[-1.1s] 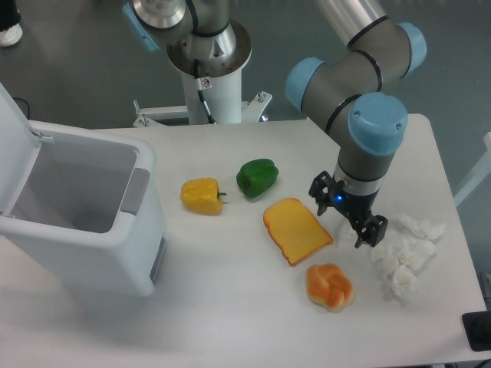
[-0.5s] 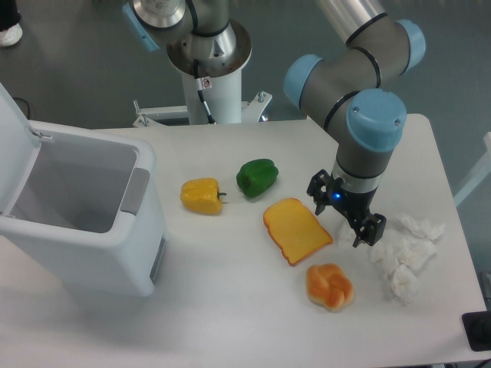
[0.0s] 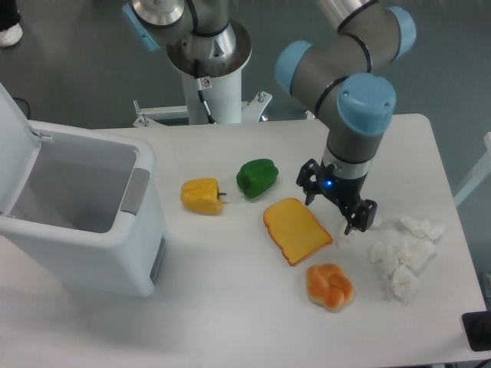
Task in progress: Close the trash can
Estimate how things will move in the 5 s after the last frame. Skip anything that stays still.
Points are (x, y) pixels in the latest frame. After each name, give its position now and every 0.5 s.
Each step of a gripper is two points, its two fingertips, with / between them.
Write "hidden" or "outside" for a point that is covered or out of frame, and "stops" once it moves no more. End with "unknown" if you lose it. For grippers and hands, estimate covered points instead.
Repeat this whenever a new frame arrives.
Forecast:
gripper: (348, 229)/(311, 202) (333, 206)/(291, 184) (281, 158)/(233, 139) (223, 123)/(175, 105) (150, 97)/(100, 76) (85, 81)/(35, 55) (41, 76)/outside (23, 86)/outside (22, 90)/outside (35, 98)/outside (71, 108)/(5, 91)

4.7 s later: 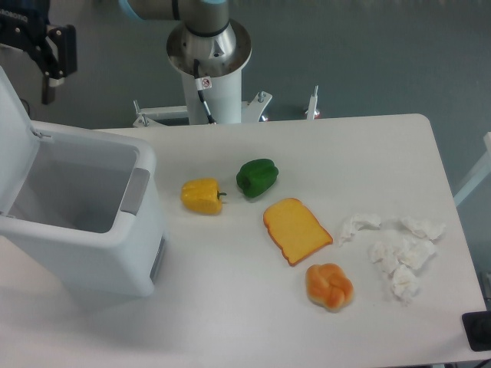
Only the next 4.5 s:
white trash can lid: (9, 144) (18, 146) (41, 161) (58, 172) (65, 178) stops
gripper: (44, 102)/outside (88, 116)/(23, 101) (131, 152)/(68, 144) (159, 173)/(99, 166) (168, 186)/(110, 180) (170, 193)/(113, 188) (171, 197)/(114, 191) (189, 190)/(128, 185) (339, 207)/(284, 197) (396, 221)/(351, 200)

